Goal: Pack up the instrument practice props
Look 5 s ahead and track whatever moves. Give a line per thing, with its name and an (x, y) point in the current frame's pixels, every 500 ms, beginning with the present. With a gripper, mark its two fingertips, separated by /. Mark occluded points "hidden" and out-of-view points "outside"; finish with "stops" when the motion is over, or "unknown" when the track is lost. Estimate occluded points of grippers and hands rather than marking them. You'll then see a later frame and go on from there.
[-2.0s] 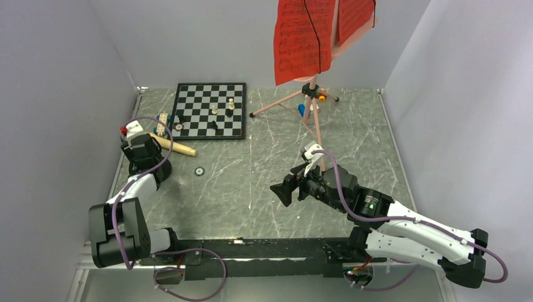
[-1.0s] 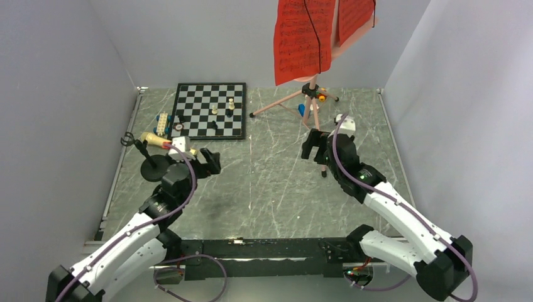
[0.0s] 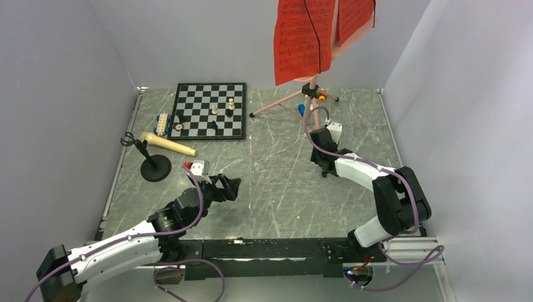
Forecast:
pink music stand: (316, 65) (313, 65) (306, 66) (303, 67) (302, 67) (301, 67) (297, 68) (293, 69) (284, 73) (275, 77) (267, 81)
red sheet music page: (355, 17) (355, 20) (353, 25) (352, 28) (352, 28) (351, 29) (349, 31) (347, 33) (339, 38) (330, 44) (322, 49)
red sheet music page: (303, 38) (291, 41) (273, 43) (264, 43) (264, 43) (261, 43) (254, 44) (246, 44) (231, 47) (214, 50) (198, 52)
robot's left gripper: (219, 176)/(239, 179) (221, 180)/(242, 183) (221, 181)/(243, 184) (221, 182)/(243, 184) (249, 164)/(270, 171) (285, 158)/(303, 167) (294, 171)/(299, 173) (285, 178)/(285, 178) (265, 188)/(265, 188) (258, 198)/(259, 199) (248, 202)/(248, 203)
robot's right gripper: (318, 155)/(326, 157) (312, 163)/(317, 163) (297, 174)/(301, 174) (285, 177)/(300, 178) (305, 167)/(325, 169) (313, 169)/(335, 171) (314, 169)/(335, 171) (311, 169)/(333, 170) (307, 170)/(329, 169) (301, 160)/(322, 159) (294, 159)/(316, 155)

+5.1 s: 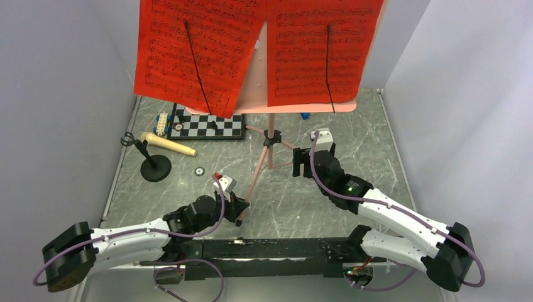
pink music stand: (266, 82) (262, 83) (258, 79) (256, 75) (254, 74) (254, 73) (254, 73) (254, 73) (255, 73) stops
red sheet music page: (321, 50) (317, 50) (310, 47) (304, 45) (301, 45) (300, 45) (300, 45) (300, 45) (302, 45) (305, 45) (308, 45)
red sheet music page: (197, 53) (193, 51) (188, 48) (186, 44) stops
robot's left gripper: (247, 202)/(247, 202) (241, 201)/(241, 201) (237, 195)/(237, 195) (233, 189)/(233, 189) (221, 189)/(232, 189) (221, 177)/(239, 180) (233, 141)/(248, 151) (263, 95)/(275, 114) (291, 70)/(308, 88) (305, 52)/(321, 65) (316, 60)/(320, 63)
robot's right gripper: (294, 159)/(316, 155) (307, 161)/(329, 161) (318, 155)/(341, 158) (339, 143)/(363, 148) (348, 121)/(374, 126) (341, 94)/(370, 97) (335, 74)/(365, 76) (328, 74)/(357, 73) (322, 73)/(348, 72) stops

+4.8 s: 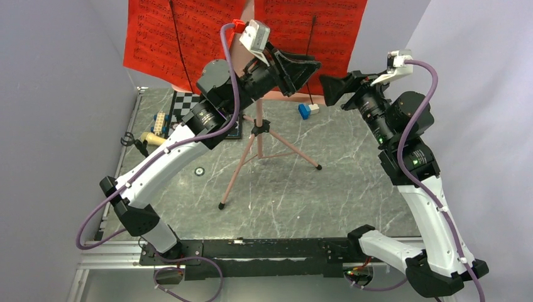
red sheet music page: (306, 45) (311, 46) (312, 46) (312, 46) (315, 46) (322, 47) (331, 48) (333, 48) (360, 48) (403, 50) (427, 67)
robot's left gripper: (315, 58)/(321, 63) (318, 61)/(318, 62) (319, 63)/(319, 63) (319, 63)/(319, 63) (317, 64)/(317, 64) (317, 64)/(317, 64) (316, 65)/(316, 65) (316, 65)/(316, 65) (314, 65)/(314, 65) (304, 62)/(320, 73) (283, 88)/(298, 105)
robot's right gripper: (322, 75)/(346, 73) (327, 73)/(352, 71) (334, 67)/(354, 66) (344, 64)/(363, 64) (328, 65)/(355, 64) (341, 66)/(367, 67) (341, 68)/(368, 68) (351, 67)/(359, 67) (371, 74)/(371, 74) (408, 88)/(408, 88) (430, 115)/(430, 115)

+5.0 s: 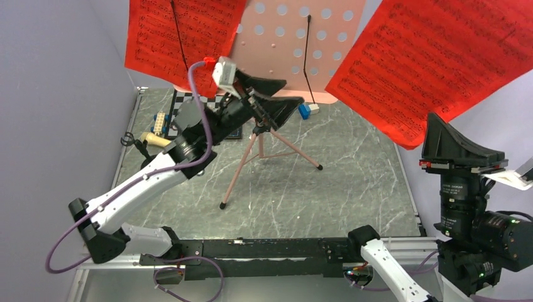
red sheet music page: (433, 60) (375, 122) (341, 141) (333, 130) (334, 112) (336, 121) (338, 132) stops
robot's left gripper: (287, 82)/(303, 98) (263, 141)/(273, 156) (250, 182)/(259, 189) (239, 190)/(250, 191) (236, 187)/(250, 189) (239, 187)/(253, 190) (236, 187)/(249, 190) (229, 184)/(243, 187) (209, 162)/(227, 169) (169, 143)/(192, 152) (137, 115)/(164, 123)
robot's right gripper: (431, 110)/(431, 110) (396, 149)/(396, 149) (363, 161)/(363, 161) (361, 126)/(361, 126) (354, 98)/(354, 98) (348, 129)/(348, 129) (354, 146)/(358, 152) (349, 118)/(363, 133) (315, 152)/(335, 155) (269, 187)/(289, 173) (214, 127)/(243, 111)

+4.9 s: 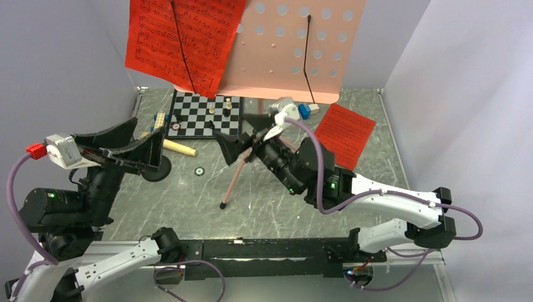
red sheet music page: (184, 43) (184, 43) (184, 43) (184, 43) (184, 42) (185, 42) (185, 40) (195, 37) (256, 45) (294, 73) (263, 140)
robot's left gripper: (138, 117)/(165, 125) (122, 83)/(150, 86) (147, 74)/(179, 77) (143, 64)/(174, 65) (164, 55)/(192, 58) (173, 44)/(192, 46) (180, 39)/(189, 40) (187, 43)/(187, 43) (186, 44)/(186, 44) (173, 46)/(193, 50) (147, 89)/(170, 96)
robot's right gripper: (215, 131)/(243, 115) (207, 72)/(241, 68) (200, 75)/(226, 71) (205, 73)/(219, 71) (214, 74)/(214, 74) (215, 73)/(215, 73) (215, 72)/(215, 72) (223, 68)/(223, 68) (262, 69)/(262, 69) (291, 141)/(291, 141) (298, 176)/(298, 176)

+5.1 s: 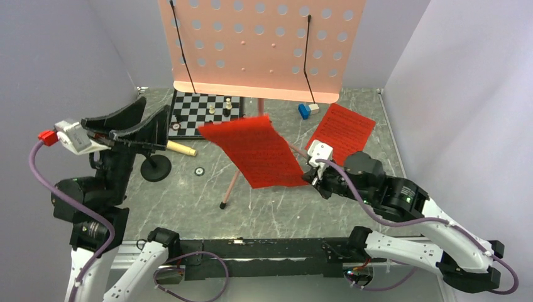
red sheet music page: (258, 151) (291, 143) (323, 135) (321, 117) (337, 117) (337, 120) (345, 126) (347, 130) stops
robot's left gripper: (145, 96)/(168, 102) (164, 125)/(182, 127) (166, 134)/(181, 137) (175, 145)/(190, 146) (190, 144)/(203, 143) (190, 147)/(202, 147) (192, 151)/(204, 151) (192, 154)/(206, 153) (200, 161)/(214, 158) (218, 160)/(236, 164) (224, 167)/(243, 171)
robot's right gripper: (302, 176)/(302, 176) (340, 159)/(340, 159) (349, 132)/(349, 132) (338, 100)/(338, 100) (350, 125)/(350, 125) (347, 134)/(347, 134) (348, 147)/(348, 147) (348, 142)/(358, 155) (325, 119)/(339, 128) (294, 155)/(310, 154) (286, 149)/(302, 144)

